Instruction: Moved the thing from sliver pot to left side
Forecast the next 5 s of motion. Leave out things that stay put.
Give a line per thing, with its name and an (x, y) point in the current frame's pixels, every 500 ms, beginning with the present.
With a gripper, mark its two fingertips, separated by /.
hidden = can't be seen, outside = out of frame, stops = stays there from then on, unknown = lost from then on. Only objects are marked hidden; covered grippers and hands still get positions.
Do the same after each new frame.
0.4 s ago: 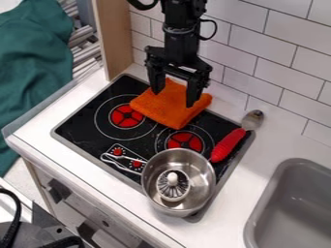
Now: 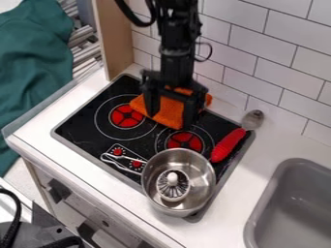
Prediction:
white and black toy mushroom: (173, 185) (173, 185) (173, 185) (173, 185) (174, 185) (170, 177) (149, 136) (124, 106) (110, 93) (115, 94) (113, 93)
black robot gripper: (152, 116)/(187, 129) (150, 138)/(188, 151) (149, 160)/(190, 172) (150, 179)/(190, 189) (158, 184)/(184, 190) (160, 179)/(175, 183) (140, 138)/(155, 141) (116, 110)/(130, 111) (103, 97)/(115, 97) (107, 95)/(120, 95) (102, 83)/(124, 87)

